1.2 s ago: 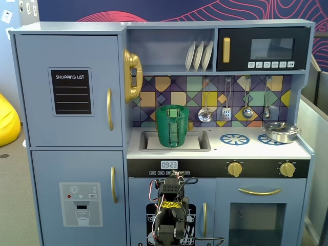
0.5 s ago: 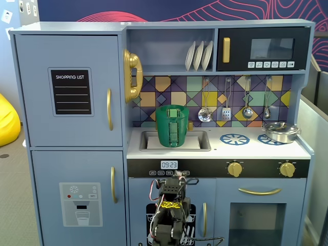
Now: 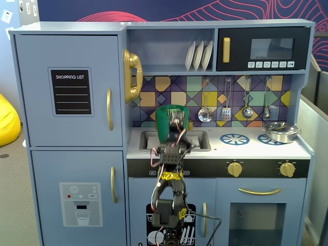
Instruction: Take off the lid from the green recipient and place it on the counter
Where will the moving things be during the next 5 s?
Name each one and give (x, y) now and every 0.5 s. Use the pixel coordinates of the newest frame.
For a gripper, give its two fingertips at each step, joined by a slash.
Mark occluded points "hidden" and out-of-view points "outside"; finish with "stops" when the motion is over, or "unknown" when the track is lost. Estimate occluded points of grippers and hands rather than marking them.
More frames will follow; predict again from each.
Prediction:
green lid: (172, 111) (172, 111) (172, 111) (172, 111) (178, 109) (211, 103) (223, 115) (230, 131) (234, 141) (232, 141) (230, 142)
robot gripper: (177, 142)/(177, 147) (174, 117)/(174, 126) (173, 110)/(174, 120) (173, 109)/(174, 117) (177, 107)/(178, 114) (205, 102)/(206, 108) (216, 113)/(217, 119) (223, 129)/(225, 135) (220, 139)/(222, 145) (202, 141)/(203, 148) (184, 144)/(184, 151)

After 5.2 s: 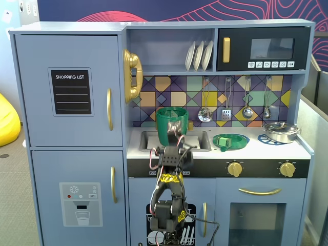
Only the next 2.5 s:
robot gripper: (177, 145)/(177, 153) (175, 172)/(175, 177) (174, 188)/(174, 192) (174, 191)/(174, 195) stops

